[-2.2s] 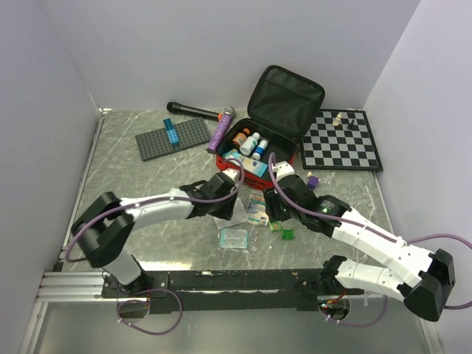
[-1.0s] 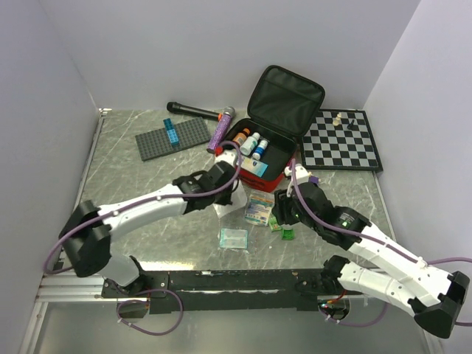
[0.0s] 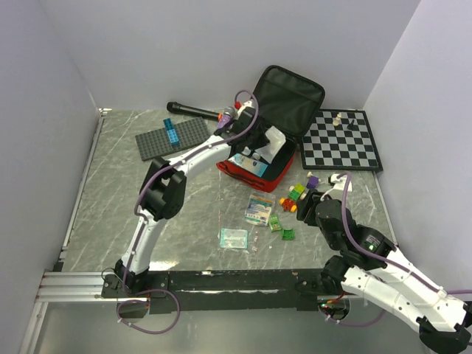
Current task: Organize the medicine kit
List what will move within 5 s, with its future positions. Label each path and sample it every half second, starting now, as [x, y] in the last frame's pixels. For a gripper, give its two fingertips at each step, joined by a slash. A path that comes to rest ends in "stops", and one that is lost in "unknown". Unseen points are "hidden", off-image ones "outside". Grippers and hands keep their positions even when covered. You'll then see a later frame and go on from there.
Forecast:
red medicine case: [270, 129] [270, 129] [270, 129] [270, 129] [270, 129] [270, 130] [270, 132] [271, 134] [266, 152] [260, 176] [257, 183]
white gauze packet: [268, 145] [271, 150] [274, 155] [273, 157] [273, 156] [273, 157] [273, 158] [273, 159] [266, 175] [258, 196] [252, 203]
bag of adhesive bandages: [260, 208] [260, 208] [260, 208] [260, 208] [260, 208] [258, 208] [257, 209] [255, 210] [241, 227] [223, 247] [215, 256]
clear bag with teal pads: [237, 239] [237, 239] [237, 239] [237, 239] [237, 239] [237, 239] [237, 239] [237, 239] [231, 251] [223, 266] [221, 271]
orange medicine bottle: hidden hidden hidden hidden [240, 137] [241, 138] [241, 138] [241, 139] [238, 150] [234, 164] [233, 168]
white bottle with green label: [250, 143] hidden hidden hidden [250, 143] [250, 144] [250, 144] [250, 145] [245, 158] [239, 174] [237, 178]
white bottle with blue label: [260, 149] hidden hidden hidden [259, 148] [259, 149] [258, 150] [258, 151] [253, 165] [247, 184] [244, 189]
clear and blue pouch: [246, 162] [246, 162] [246, 162] [246, 162] [246, 162] [245, 163] [245, 164] [244, 166] [236, 178] [225, 194] [219, 197]
robot's left gripper: [269, 143]/[269, 143] [273, 151]/[273, 151] [271, 154]/[275, 152] [264, 145]/[284, 137] [205, 148]/[224, 136] [203, 148]/[223, 138] [210, 158]/[230, 151] [216, 159]/[223, 157] [211, 168]/[212, 168] [200, 178]/[201, 178] [190, 181]/[191, 181]
robot's right gripper: [297, 202]/[311, 204] [299, 204]/[313, 206] [299, 207]/[313, 208] [298, 207]/[312, 209] [289, 209]/[304, 209] [277, 210]/[293, 208] [283, 207]/[299, 205] [286, 204]/[303, 203] [286, 204]/[303, 202] [284, 204]/[300, 202] [271, 205]/[287, 202]

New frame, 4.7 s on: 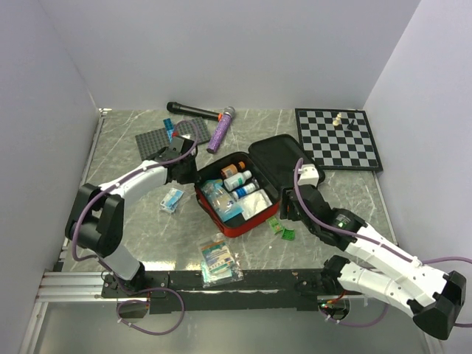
white gauze packet: [255, 204] [250, 202] [246, 201] stops
clear and blue pouch: [221, 200] [218, 195] [215, 191] [215, 191] [215, 190] [216, 190] [216, 190] [216, 190] [216, 190] [218, 192] [221, 196]
robot's left gripper: [196, 180]/[197, 180] [190, 179]/[192, 179] [194, 167]/[197, 167] [182, 162]/[202, 158] [168, 193]/[186, 184] [166, 196]/[183, 187] [165, 196]/[183, 187] [166, 196]/[183, 187] stops
robot's right gripper: [281, 204]/[297, 202] [265, 203]/[280, 199] [253, 197]/[268, 191] [234, 184]/[246, 179] [220, 181]/[227, 179] [225, 179]/[229, 178] [218, 181]/[223, 179] [229, 191]/[234, 189] [222, 190]/[229, 186] [206, 179]/[216, 175] [217, 189]/[224, 186]

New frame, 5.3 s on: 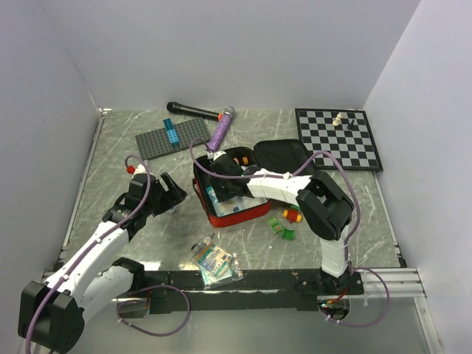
bag of adhesive bandages: [212, 257] [212, 257] [212, 257] [212, 257] [211, 258] [211, 258] [213, 253] [218, 237] [217, 183] [212, 169] [212, 172]
robot's left gripper: [169, 202]/[185, 193] [169, 202]/[186, 192] [170, 201]/[186, 192] [169, 200]/[186, 191] [160, 198]/[178, 184] [156, 206]/[173, 190] [157, 209]/[173, 193] stops
robot's right gripper: [218, 198]/[225, 194] [212, 193]/[223, 188] [223, 196]/[233, 192] [232, 196]/[243, 192] [219, 250]/[226, 241] [217, 262]/[223, 251] [220, 255]/[220, 255] [226, 233]/[226, 233] [230, 173]/[230, 173] [224, 172]/[224, 172] [221, 174]/[221, 174]

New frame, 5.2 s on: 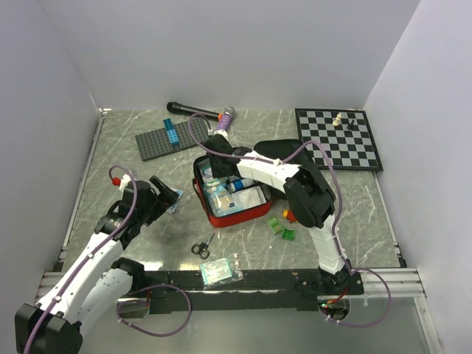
clear bag with teal pads: [221, 271] [221, 271] [221, 271] [221, 271] [221, 271] [221, 271] [221, 269] [224, 265] [228, 263] stops
small blue wipes packet: [173, 200] [173, 200] [173, 200] [173, 200] [173, 200] [173, 200] [173, 200] [173, 200] [173, 200] [173, 200] [175, 188]
robot's left gripper: [159, 210]/[177, 194] [160, 209]/[178, 194] [162, 208]/[179, 192] [161, 208]/[178, 192] [160, 207]/[177, 192] [161, 214]/[177, 198] [161, 214]/[177, 198] [159, 217]/[175, 199] [155, 212]/[170, 194] [160, 213]/[172, 202] [162, 200]/[162, 200]
robot's right gripper: [219, 173]/[219, 173] [213, 168]/[221, 166] [213, 173]/[217, 172] [213, 175]/[219, 173] [216, 198]/[224, 193] [232, 265]/[241, 249] [231, 266]/[237, 255] [238, 255]/[238, 255] [224, 241]/[234, 230] [232, 234]/[243, 224] [239, 229]/[251, 219]

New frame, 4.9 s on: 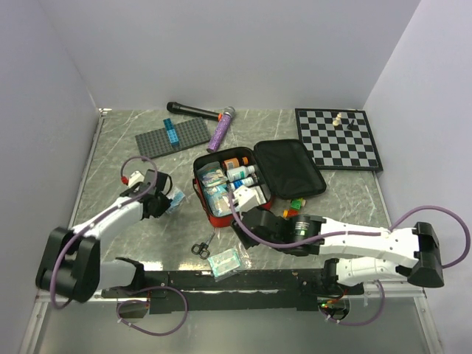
small blue wipes packet: [174, 200] [176, 158] [224, 161] [217, 169] [214, 174] stops
robot's left gripper: [165, 207]/[165, 207] [169, 167]/[169, 167] [215, 162]/[215, 162] [206, 170]/[206, 170] [200, 167]/[214, 164] [208, 171]/[218, 169] [193, 154]/[207, 149] [172, 193]/[187, 185] [167, 194]/[183, 185] stops
robot's right gripper: [237, 232]/[249, 222] [243, 221]/[255, 212] [252, 216]/[264, 207] [257, 214]/[270, 206] [257, 214]/[269, 206] [257, 215]/[270, 207] [261, 211]/[275, 204] [258, 226]/[276, 217] [262, 228]/[279, 221] [264, 230]/[274, 226] [260, 209]/[270, 205]

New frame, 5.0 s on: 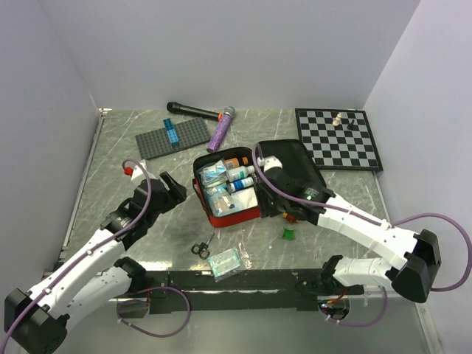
small black-handled scissors: [203, 246] [203, 246] [203, 246] [203, 246] [203, 246] [203, 246] [203, 246] [203, 245] [200, 246] [197, 252] [194, 254]
robot's left gripper: [169, 197]/[185, 188] [169, 198]/[186, 189] [171, 201]/[187, 193] [172, 201]/[189, 193] [172, 194]/[193, 183] [187, 211]/[205, 207] [198, 232]/[217, 233] [206, 230]/[215, 231] [205, 230]/[210, 230] [196, 239]/[200, 238] [190, 239]/[197, 238]
robot's right gripper: [260, 209]/[269, 205] [240, 197]/[249, 193] [246, 194]/[255, 190] [245, 199]/[260, 191] [245, 182]/[265, 176] [248, 211]/[264, 204] stops

